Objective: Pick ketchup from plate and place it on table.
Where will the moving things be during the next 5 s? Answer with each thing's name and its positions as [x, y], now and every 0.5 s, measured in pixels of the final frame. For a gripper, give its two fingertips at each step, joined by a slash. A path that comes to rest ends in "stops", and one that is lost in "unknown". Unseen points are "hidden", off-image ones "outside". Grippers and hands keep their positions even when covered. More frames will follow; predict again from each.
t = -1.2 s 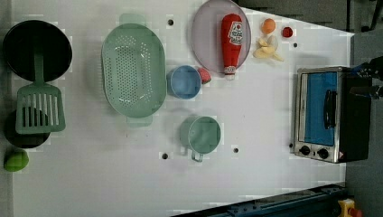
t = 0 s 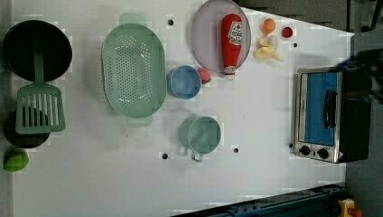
red ketchup bottle: [231, 44] [231, 44] [231, 44] [231, 44] [231, 44] [234, 42] [275, 46] [316, 50] [326, 72] [294, 104] [261, 118]
black robot gripper: [332, 68]/[346, 97] [273, 66]/[291, 82] [243, 55]/[262, 63] [223, 55]/[243, 59] [216, 57]/[238, 58] [223, 49]/[242, 51] [262, 52]/[283, 54] [302, 55]/[324, 56] [311, 76]/[334, 77] [282, 107]/[303, 108] [251, 119]/[270, 121]

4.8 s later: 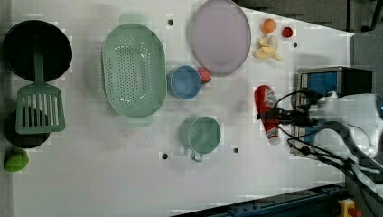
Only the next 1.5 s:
red ketchup bottle: [267, 113] [251, 125] stops
black robot gripper: [257, 117]/[276, 117] [245, 121]/[263, 126] [284, 103]/[301, 114] [335, 94]/[349, 114]

